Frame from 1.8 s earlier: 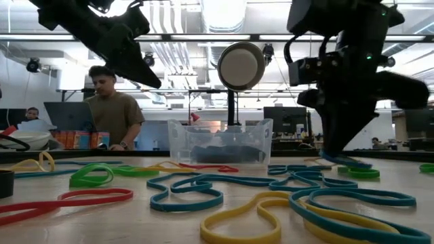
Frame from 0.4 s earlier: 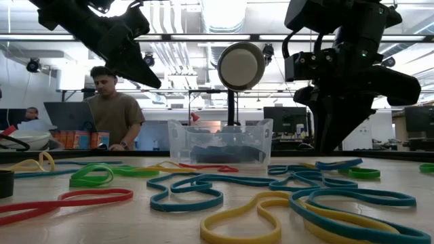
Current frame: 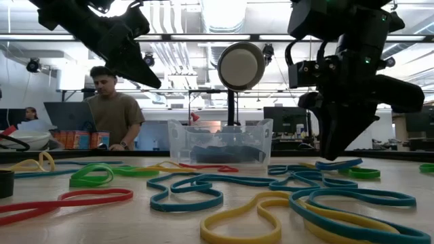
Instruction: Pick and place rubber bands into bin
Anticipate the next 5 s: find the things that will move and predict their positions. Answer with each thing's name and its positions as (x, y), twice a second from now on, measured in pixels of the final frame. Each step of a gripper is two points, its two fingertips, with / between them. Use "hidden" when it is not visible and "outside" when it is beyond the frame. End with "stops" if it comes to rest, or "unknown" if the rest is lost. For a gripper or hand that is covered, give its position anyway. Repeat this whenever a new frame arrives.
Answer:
blue rubber band: (338, 164) (338, 164) (338, 164) (338, 164) (320, 132) (259, 94) (239, 121) (236, 141) (234, 147) stops
robot's left gripper: (159, 86)/(159, 85) (159, 86)/(159, 85) (159, 86)/(159, 85) (159, 86)/(159, 85) (159, 86)/(159, 85) (159, 85)/(159, 84) (159, 85)/(160, 83) (157, 87)/(157, 86) (135, 110)/(133, 111) (113, 148)/(110, 152) (111, 156)/(108, 159)
robot's right gripper: (329, 159)/(325, 157) (326, 161)/(323, 160) (328, 169)/(325, 167) (327, 167)/(327, 167) (313, 129)/(313, 129) (246, 76)/(246, 76) (239, 115)/(239, 115) (233, 112)/(235, 110) (239, 112)/(239, 110) (248, 102)/(245, 101) (264, 104)/(261, 103)

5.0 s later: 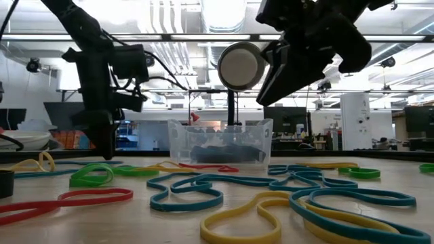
long blue rubber band: (87, 163) (88, 163) (88, 162) (91, 157) (107, 140) (134, 127) (160, 104) (178, 98) (189, 110) (200, 121) (208, 136)
robot's left gripper: (111, 156)/(108, 159) (100, 175)/(97, 176) (97, 178)/(97, 178) (118, 144)/(118, 144) (130, 110)/(130, 110) (139, 91)/(139, 92) (157, 67)/(157, 67) (179, 36)/(179, 36) (202, 65)/(202, 65) (206, 90)/(206, 90) (205, 94)/(205, 97)
robot's right gripper: (264, 104)/(261, 103) (269, 109)/(266, 108) (270, 110)/(267, 110) (271, 110)/(268, 109) (281, 115)/(278, 114) (293, 116)/(291, 114) (300, 122)/(299, 120) (304, 127)/(303, 125) (306, 126)/(304, 124) (308, 126)/(306, 124) (309, 128)/(308, 126)

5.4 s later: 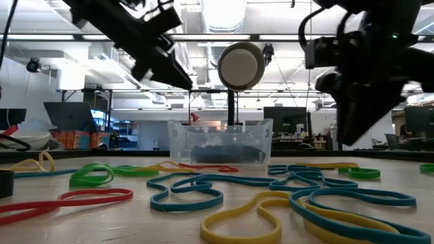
yellow rubber band: (328, 165) (328, 165) (328, 165) (330, 165) (331, 165) (335, 163) (342, 160) (353, 145) (270, 73) (241, 69) (235, 89)
green rubber band: (359, 173) (359, 173) (359, 173) (360, 173) (361, 173) (371, 170) (389, 165) (399, 169) stops
robot's left gripper: (190, 84)/(190, 87) (170, 91)/(169, 94) stops
robot's right gripper: (347, 144)/(343, 142) (363, 156)/(357, 153) (354, 161)/(348, 159) (359, 164)/(353, 161) (362, 162)/(355, 160) (362, 168)/(355, 166) (369, 163)/(369, 163) (329, 112)/(329, 112) (273, 42)/(273, 42) (246, 39)/(246, 39) (236, 65)/(236, 65)

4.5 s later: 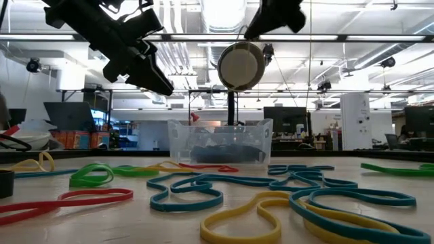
yellow rubber band: (241, 69) (235, 89) (230, 109) (223, 127) (220, 136) (218, 146) stops
yellow rubber band: (27, 163) (27, 163) (27, 163) (27, 163) (27, 163) (27, 163) (27, 163) (27, 163) (27, 163) (28, 163) (39, 157)
robot's left gripper: (171, 90)/(170, 93) (171, 90)/(170, 93) (171, 90)/(170, 93) (173, 88)/(173, 90) (173, 88)/(172, 91) (173, 88)/(172, 91) (139, 115)/(134, 117) (84, 120)/(73, 119) (60, 139)/(44, 139) (49, 160)/(35, 162) (56, 150)/(56, 150)
robot's right gripper: (246, 39)/(246, 39) (236, 65)/(236, 65) (233, 76)/(233, 76) (220, 97)/(220, 97) (222, 115)/(222, 114) (226, 117)/(226, 116) (229, 97)/(226, 95) (244, 103)/(241, 102) (254, 112)/(252, 111) (256, 112)/(253, 111) (257, 113)/(255, 113)

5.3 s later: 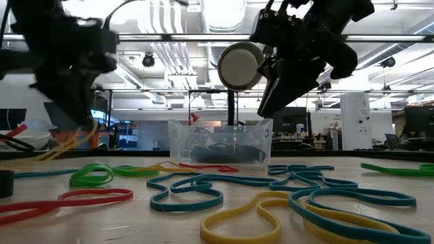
yellow rubber band: (56, 145) (149, 85) (191, 49) (211, 81) (215, 110) (213, 125) (210, 136) (207, 150) stops
green rubber band: (399, 169) (399, 169) (399, 169) (399, 169) (399, 169) (399, 169) (399, 169) (399, 169) (399, 169) (400, 168) (381, 160)
robot's left gripper: (86, 123)/(86, 123) (141, 59)/(141, 59) (188, 21)/(188, 21) (206, 44)/(206, 44) (218, 87)/(218, 87) (221, 95)/(221, 95) (222, 90)/(222, 96) (182, 55)/(179, 57) (156, 78)/(151, 81) (153, 83)/(148, 86) (153, 83)/(148, 86)
robot's right gripper: (265, 115)/(262, 114) (276, 111)/(273, 111) (289, 117)/(286, 117) (293, 120)/(289, 119) (294, 121)/(291, 121) (296, 125)/(293, 124) (297, 126)/(294, 125) (348, 144)/(344, 143) (369, 143)/(365, 143) (375, 163)/(371, 162) (377, 173)/(373, 172)

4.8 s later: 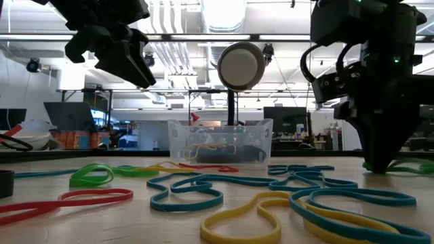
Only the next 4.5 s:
green rubber band: (400, 166) (352, 152) (299, 126) (258, 97) (243, 112) (233, 132) (227, 144) stops
robot's left gripper: (153, 83)/(148, 86) (153, 83)/(148, 86) (153, 83)/(148, 86) (152, 83)/(147, 86) (150, 87)/(145, 89) (150, 87)/(145, 89) (148, 88)/(141, 89) (138, 115)/(128, 115) (138, 156)/(130, 159) (134, 168)/(126, 172)
robot's right gripper: (377, 173)/(373, 172) (362, 167)/(362, 167) (290, 110)/(290, 110) (244, 78)/(244, 78) (236, 101)/(236, 101) (235, 108)/(234, 108) (235, 108)/(233, 106) (238, 102)/(235, 101) (258, 107)/(255, 106) (271, 122)/(268, 122)

